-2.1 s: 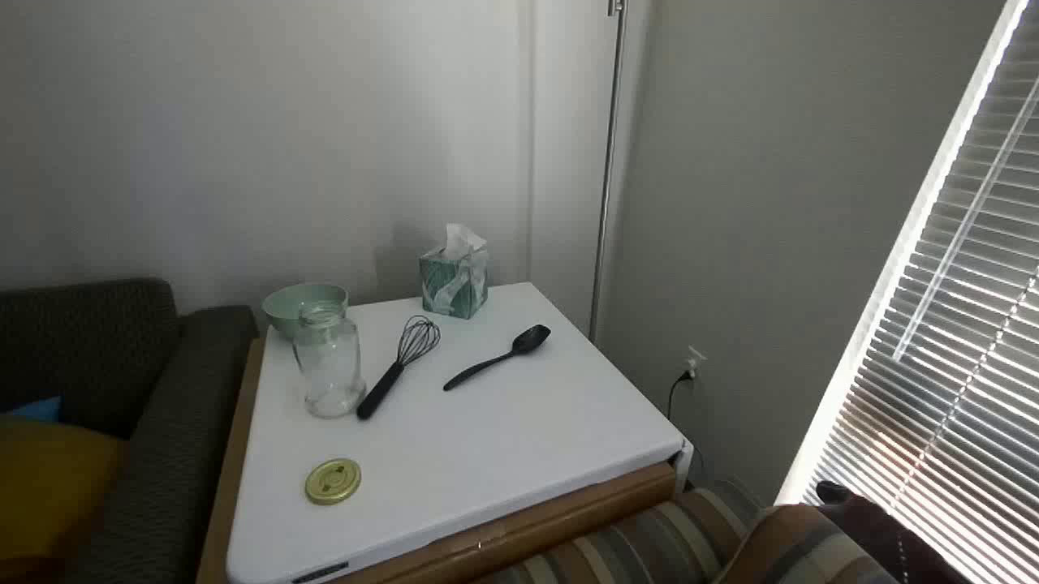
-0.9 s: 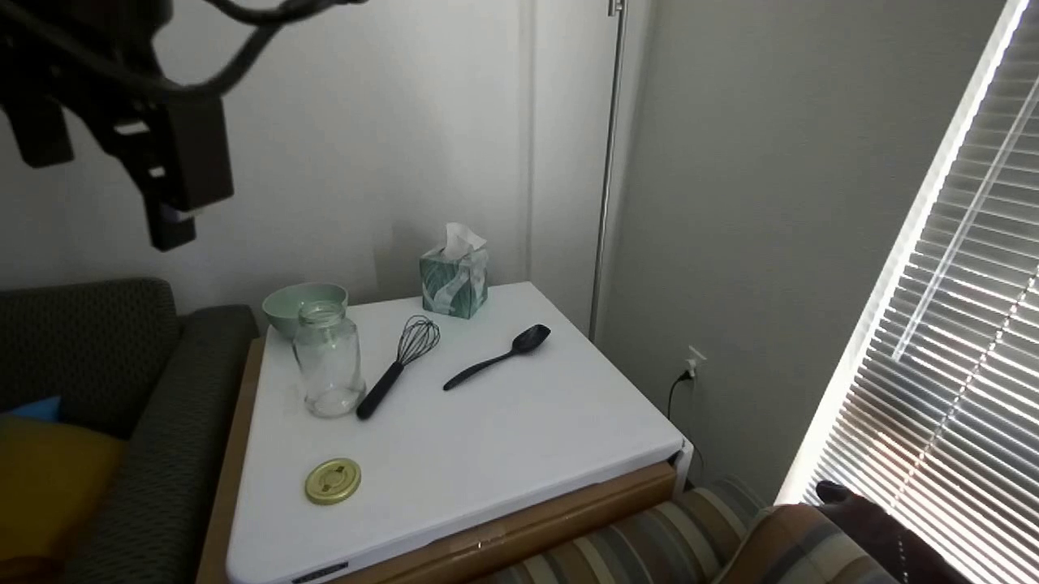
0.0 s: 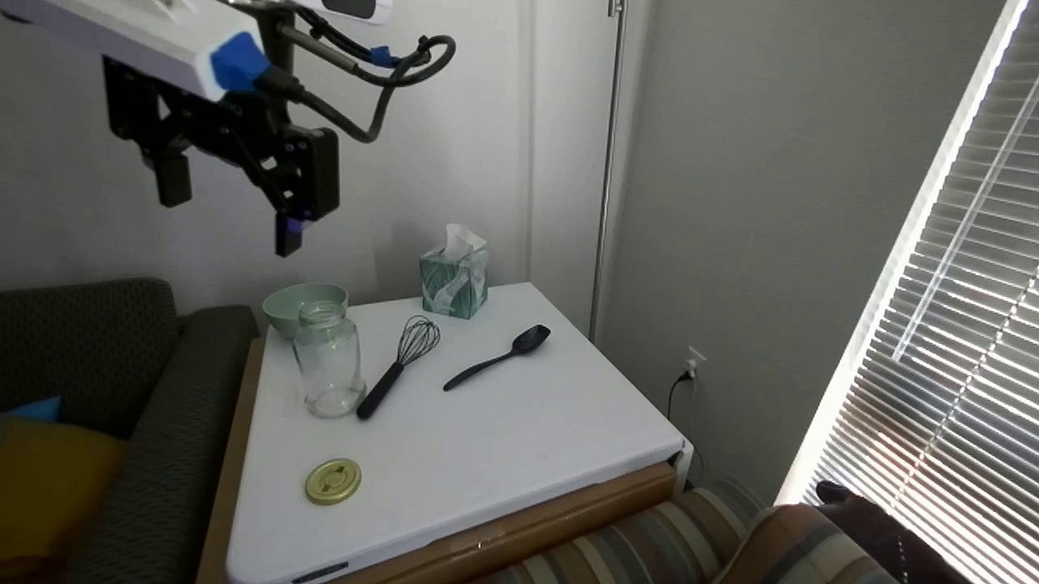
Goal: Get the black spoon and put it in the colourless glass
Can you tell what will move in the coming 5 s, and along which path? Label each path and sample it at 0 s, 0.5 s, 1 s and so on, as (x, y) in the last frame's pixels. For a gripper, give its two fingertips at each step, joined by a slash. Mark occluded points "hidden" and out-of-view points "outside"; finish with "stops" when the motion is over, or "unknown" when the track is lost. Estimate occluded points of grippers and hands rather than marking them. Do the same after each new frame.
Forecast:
gripper: (289, 247)/(185, 205) (407, 251)/(326, 229) (429, 242)/(360, 218) (440, 259)/(372, 233) (523, 290)/(460, 266) (522, 284)/(464, 262) (534, 295)/(480, 283) (525, 320)/(476, 304) (527, 346)/(481, 325) (519, 357)/(482, 326) (504, 370)/(474, 335)

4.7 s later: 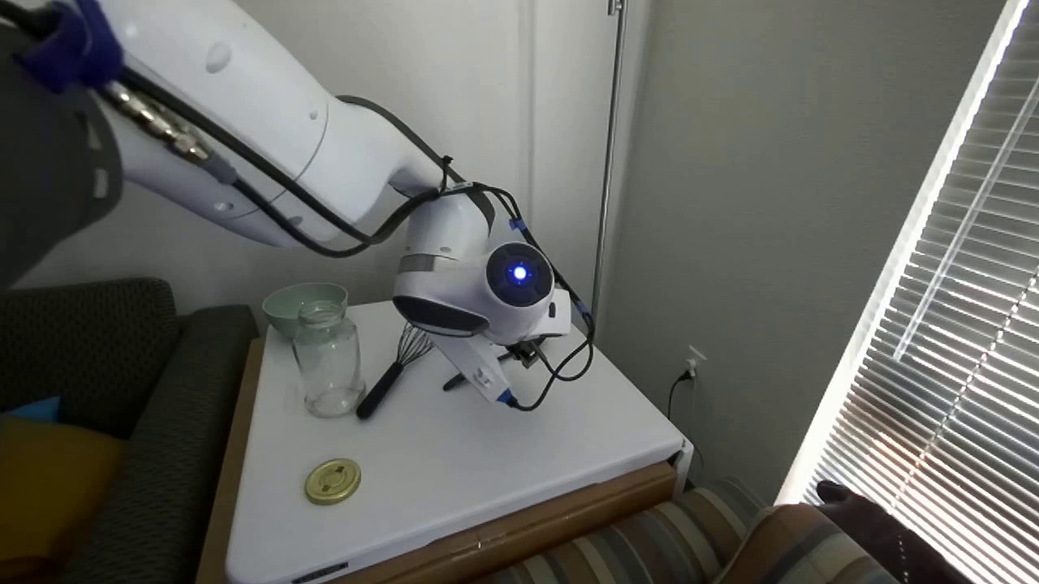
black spoon: (500, 355) (500, 355) (500, 355) (500, 355) (500, 355) (500, 355) (500, 355) (500, 357) (501, 349) (502, 303) (501, 238)
gripper: (517, 356)/(483, 323) (499, 373)/(470, 337) (502, 361)/(473, 326) (511, 355)/(481, 322) (514, 365)/(482, 334) (508, 361)/(487, 344) (508, 361)/(480, 349) (507, 361)/(500, 359) (507, 359)/(502, 358) (508, 303)/(503, 300) (504, 239)/(498, 237)

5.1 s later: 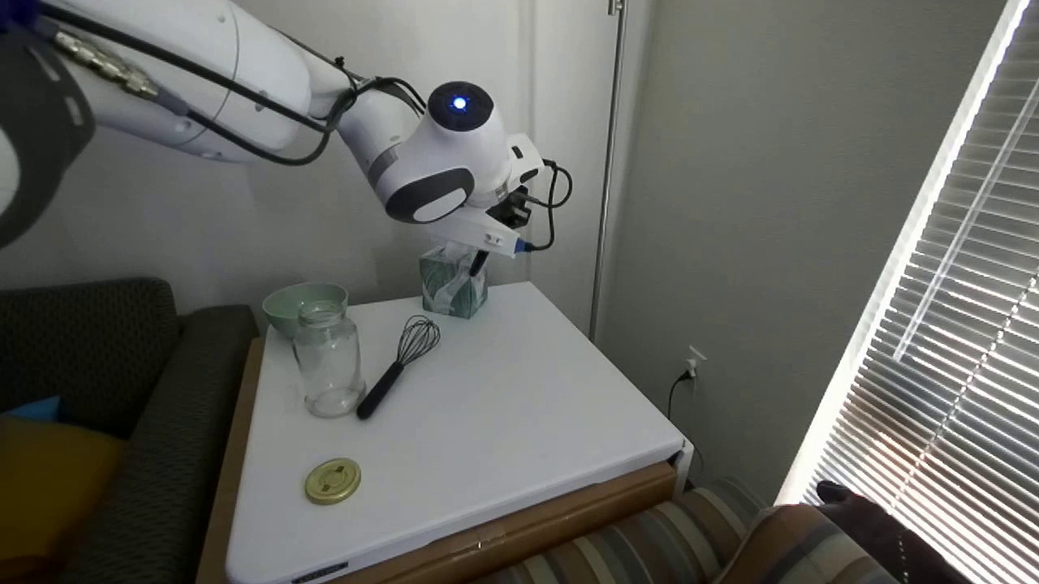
black spoon: (500, 230) (483, 231) (469, 290) (439, 287) (419, 291) (416, 305) (408, 313) (397, 302) (383, 276) (370, 256) hidden
gripper: (502, 232)/(496, 230) (483, 238)/(477, 236) (474, 299)/(469, 296) (424, 296)/(417, 292) (421, 298)/(415, 294) (424, 302)/(417, 299) (428, 319)/(420, 318) (416, 295)/(408, 293) (390, 273)/(383, 271) (380, 243)/(372, 242) (386, 224)/(378, 223)

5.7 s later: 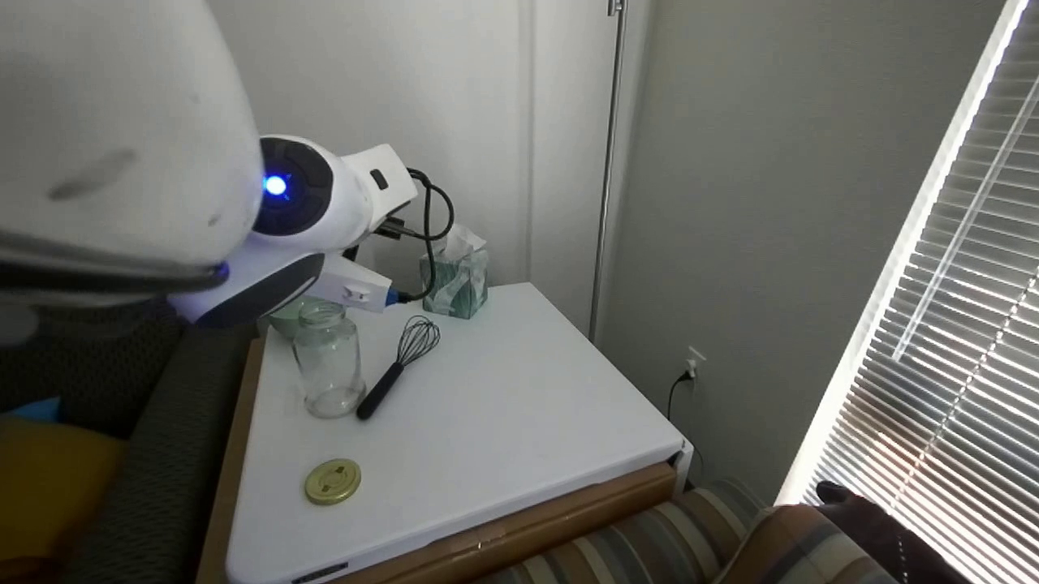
black spoon: hidden (351, 271) (350, 246) (353, 211) (340, 204) (330, 204) (339, 228) (348, 238) (350, 254) (352, 270) (354, 282)
gripper: (367, 218)/(360, 216) (361, 253)/(354, 251) (363, 234)/(355, 233) (367, 197)/(359, 195) (344, 191)/(336, 188) (325, 184)/(316, 181) (349, 217)/(341, 215) (353, 219)/(345, 217) (354, 228)/(347, 226) (358, 255)/(350, 253) (356, 265)/(349, 263)

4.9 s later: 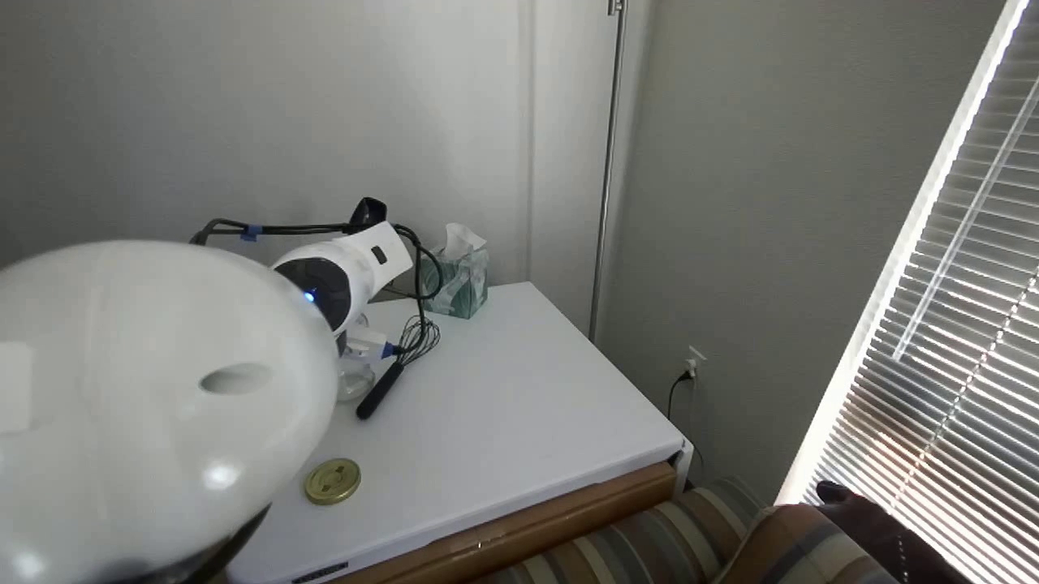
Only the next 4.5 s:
black spoon: (354, 282) (355, 282) (367, 284) (347, 314) (349, 324) stops
black whisk: (399, 365) (399, 365) (408, 366) (428, 372) stops
gripper: (357, 264)/(350, 263) (357, 265)/(350, 263) (376, 266)/(369, 264) (374, 268)/(352, 263) (378, 261)/(323, 251) (377, 250)/(316, 242) (397, 204)/(336, 202) (393, 184)/(336, 182) (402, 171)/(341, 172) (423, 185)/(358, 191)

